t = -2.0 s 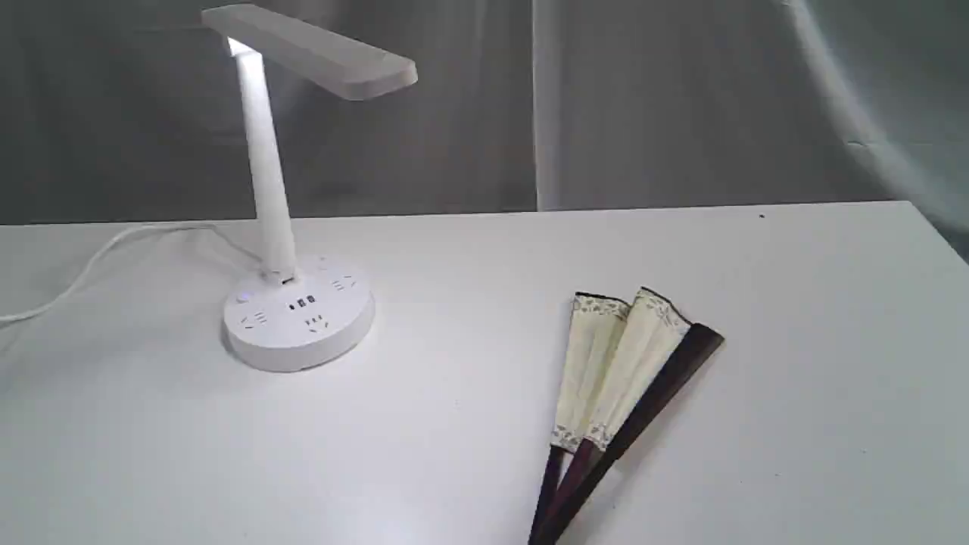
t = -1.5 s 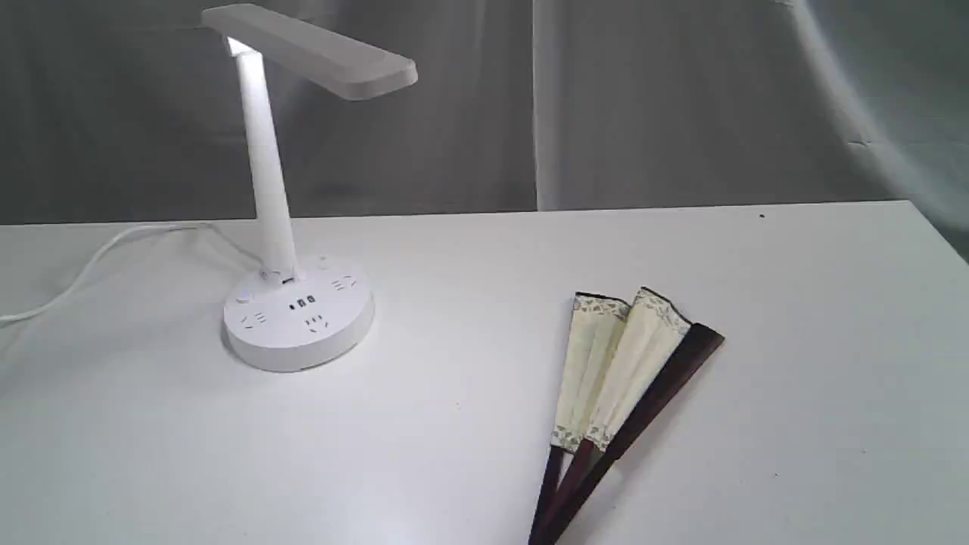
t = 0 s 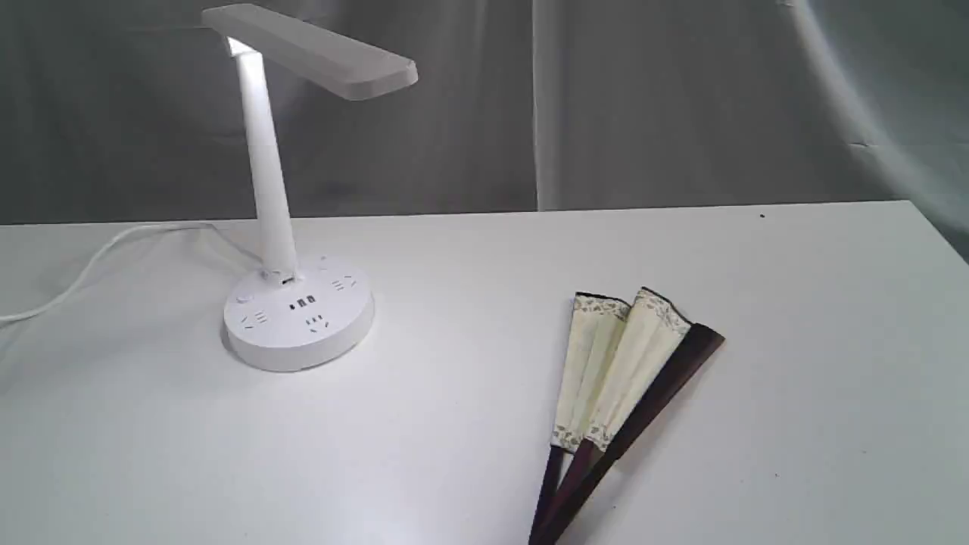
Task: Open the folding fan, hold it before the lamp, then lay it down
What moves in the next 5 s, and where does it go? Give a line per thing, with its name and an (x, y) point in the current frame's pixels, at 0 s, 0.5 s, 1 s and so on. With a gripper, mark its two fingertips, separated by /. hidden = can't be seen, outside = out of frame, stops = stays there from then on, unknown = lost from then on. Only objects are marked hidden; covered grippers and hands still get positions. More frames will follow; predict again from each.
robot's left gripper: outside outside (21, 381)/(27, 380) (151, 435)/(177, 435) (187, 443)/(212, 445) (257, 479)/(280, 485) (267, 483)/(291, 489) stops
robot's right gripper: outside outside (923, 400)/(957, 406) (837, 425)/(880, 439) (786, 407)/(825, 424) (735, 420)/(785, 450) (681, 436)/(721, 474) (632, 433)/(672, 471) (600, 417)/(634, 458) (599, 415)/(634, 455) (583, 422)/(614, 459)

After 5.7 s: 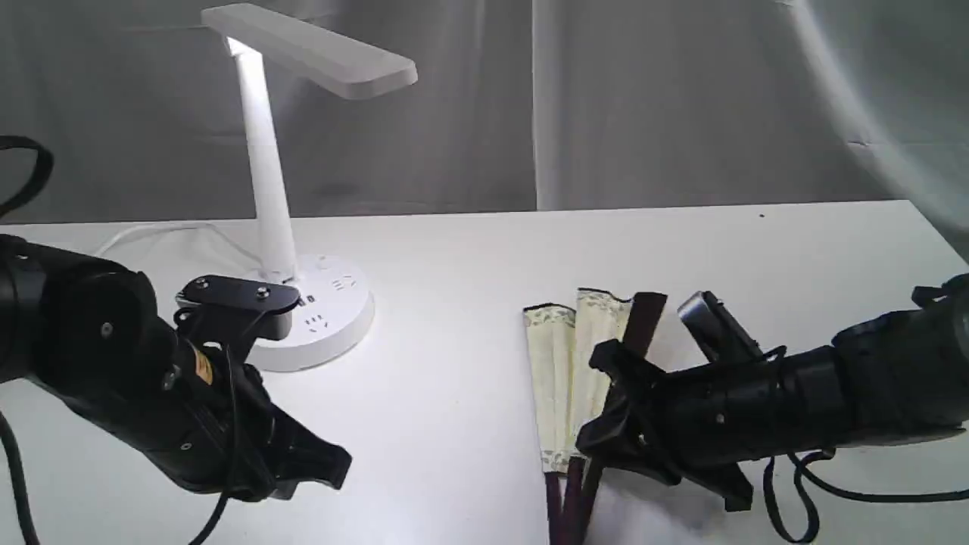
cream folding fan with maroon ribs: (584, 397) (574, 362) (575, 342) (586, 330) (623, 331) (650, 333) stops
robot's left gripper: (272, 480)/(296, 486) (274, 476)/(298, 482) (281, 471)/(304, 476) (304, 455)/(327, 459) (336, 460)/(337, 460) (427, 416)/(427, 416) (439, 404)/(439, 404) (427, 425)/(428, 425) (431, 371)/(431, 371) (454, 332)/(454, 332) (470, 361)/(492, 364)
robot's right gripper: (580, 441)/(590, 452) (568, 405)/(573, 409) (585, 364)/(588, 369) (599, 386)/(602, 390) (655, 375)/(657, 380) (670, 381)/(673, 385) stops

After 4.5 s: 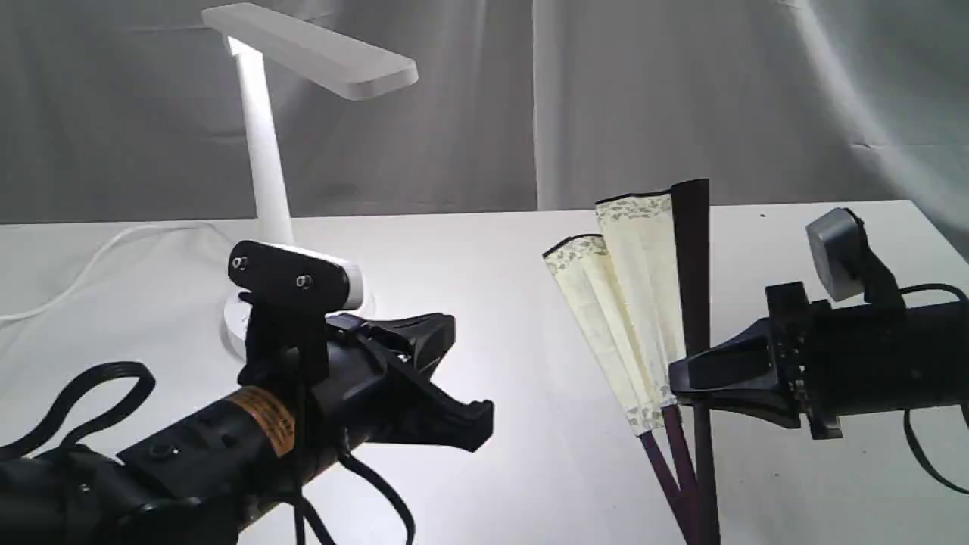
cream folding fan with maroon ribs: (650, 333) (650, 333) (650, 333) (650, 332) (650, 330) (635, 330) (614, 332) (615, 330) (607, 332) (608, 340) (608, 349)
robot's left gripper: (454, 332)/(454, 332) (470, 361)/(492, 364) (477, 366)/(515, 350) (540, 387)/(562, 358) (525, 394)/(541, 346) (548, 365)/(557, 313) (577, 336)/(583, 287) (571, 325)/(575, 288) (572, 308)/(573, 303) (572, 311)/(572, 309) (576, 315)/(576, 313)
robot's right gripper: (670, 381)/(673, 386) (670, 381)/(673, 386) (670, 381)/(673, 386) (670, 381)/(672, 385) (670, 378)/(672, 382) (665, 374)/(668, 379) (638, 384)/(640, 389) (638, 383)/(640, 387) (625, 386)/(627, 391) (618, 376)/(631, 398) (619, 335)/(637, 367)

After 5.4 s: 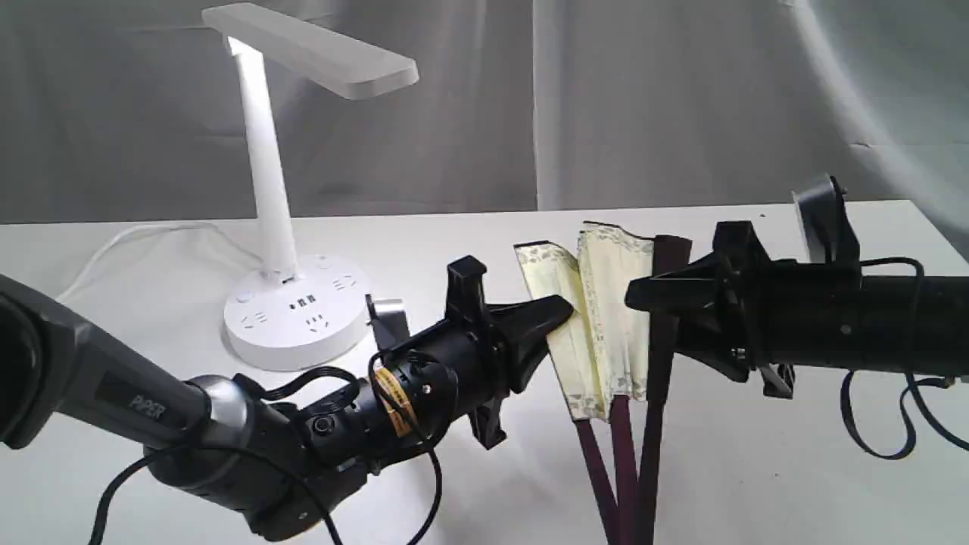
cream folding fan with maroon ribs: (609, 356) (609, 355) (608, 352) (597, 341) (576, 332) (566, 324) (562, 320) (559, 315) (566, 304) (584, 286) (593, 279)
robot's left gripper: (569, 312)/(569, 310) (572, 314)/(572, 312) (567, 312)/(567, 310) (530, 302)/(530, 300) (474, 296)/(474, 294) (400, 294)/(400, 292) (387, 301)/(386, 298) (362, 318)/(361, 316) (339, 322)/(338, 319) (344, 318)/(343, 315) (346, 319)/(345, 316)
robot's right gripper: (629, 292)/(646, 328) (642, 297)/(647, 308) (642, 294)/(647, 305) (643, 291)/(648, 302) (659, 279)/(663, 291) (682, 261)/(684, 274) (733, 289)/(734, 303) (765, 284)/(764, 298) (816, 281)/(816, 295) (876, 277)/(875, 292) (890, 281)/(889, 296)

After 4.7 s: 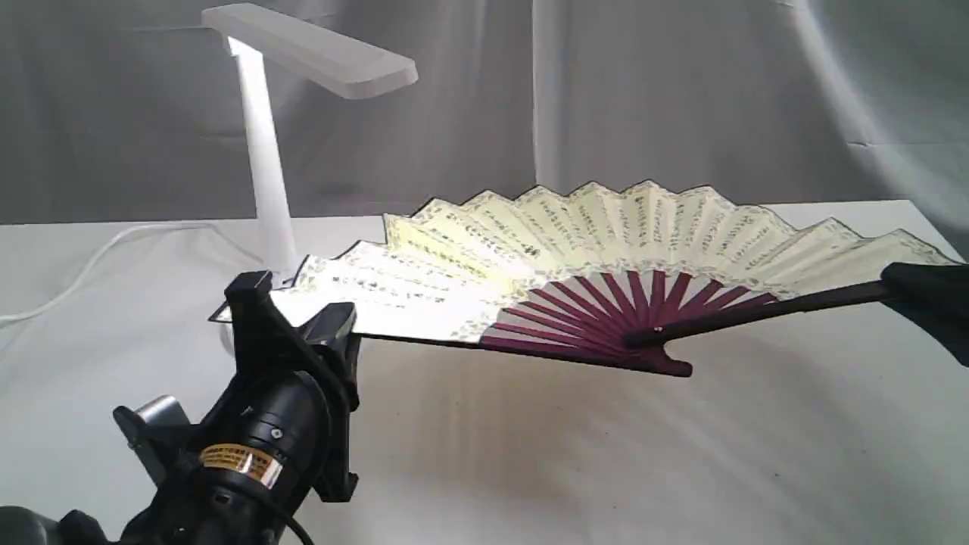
cream folding fan with maroon ribs: (591, 279) (595, 280) (576, 268) (542, 249) (507, 228) (470, 205) (433, 182) (418, 185) stops
robot's left gripper: (345, 317)/(344, 315) (352, 320)/(351, 317) (351, 314)/(350, 312) (319, 254)/(318, 250) (234, 276)/(232, 272) (163, 272)/(161, 268) (107, 250)/(104, 246) (66, 264)/(62, 260) stops
robot's right gripper: (887, 277)/(885, 292) (898, 284)/(897, 299) (899, 286)/(898, 300) (893, 266)/(889, 280) (850, 230)/(847, 244) (846, 192)/(843, 207) (816, 176)/(813, 192) (805, 181)/(802, 198) stops

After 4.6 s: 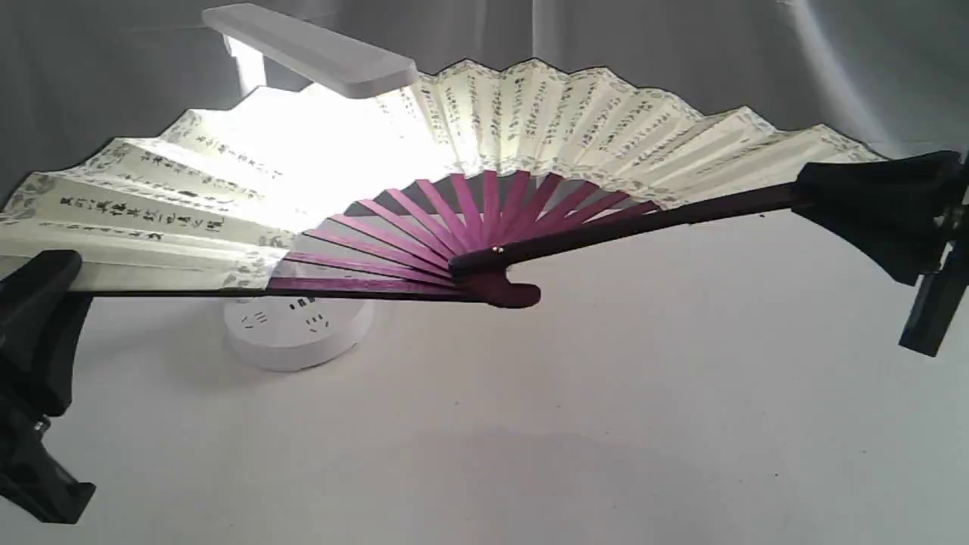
cream folding fan with maroon ribs: (418, 186) (418, 186) (421, 189) (432, 207) (456, 228) (495, 251) (545, 268) (600, 296) (643, 312) (667, 328) (687, 345)
robot's left gripper: (66, 265)/(63, 261) (66, 265)/(63, 261) (75, 273)/(71, 269) (97, 295)/(94, 290) (164, 287)/(162, 283) (228, 324)/(227, 320) (289, 319)/(288, 316) (374, 312)/(373, 309) (431, 337)/(430, 333) (451, 363)/(451, 357) (444, 404)/(438, 342)
robot's right gripper: (805, 181)/(802, 198) (805, 181)/(802, 198) (805, 181)/(802, 198) (805, 196)/(803, 212) (824, 212)/(824, 227) (845, 230)/(846, 244) (871, 244)/(874, 259) (922, 315)/(923, 330) (944, 342)/(945, 356) (958, 354)/(960, 368) outside

